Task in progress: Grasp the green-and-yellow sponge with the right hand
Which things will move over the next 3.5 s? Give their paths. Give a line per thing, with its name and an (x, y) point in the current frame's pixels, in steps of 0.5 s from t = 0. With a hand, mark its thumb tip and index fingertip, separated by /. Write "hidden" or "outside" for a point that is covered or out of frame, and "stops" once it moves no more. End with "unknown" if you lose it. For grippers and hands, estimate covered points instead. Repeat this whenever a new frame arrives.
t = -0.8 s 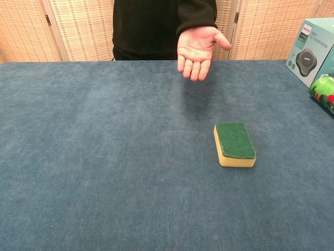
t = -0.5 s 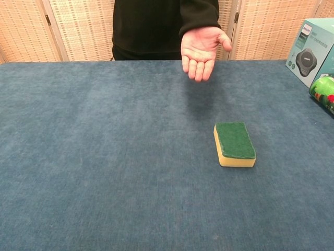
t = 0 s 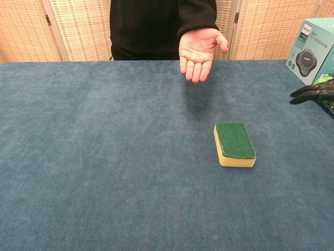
green-and-yellow sponge: (234, 144) (234, 144) (231, 141) (233, 126) (233, 84) (216, 52) (208, 57) (200, 62)
human hand: (225, 51)/(202, 81) (221, 53)/(198, 82) (222, 55)/(198, 83) (225, 56)/(198, 84) (230, 55)/(201, 86) (229, 54)/(205, 84) (223, 55)/(203, 83) (217, 56)/(202, 81)
black-and-silver robot hand: (333, 146)/(291, 102) (283, 166)/(234, 124) (255, 158)/(220, 132) (243, 140)/(216, 121) (245, 99)/(216, 75) (238, 57)/(211, 36) (266, 38)/(240, 20) (293, 18)/(269, 4)

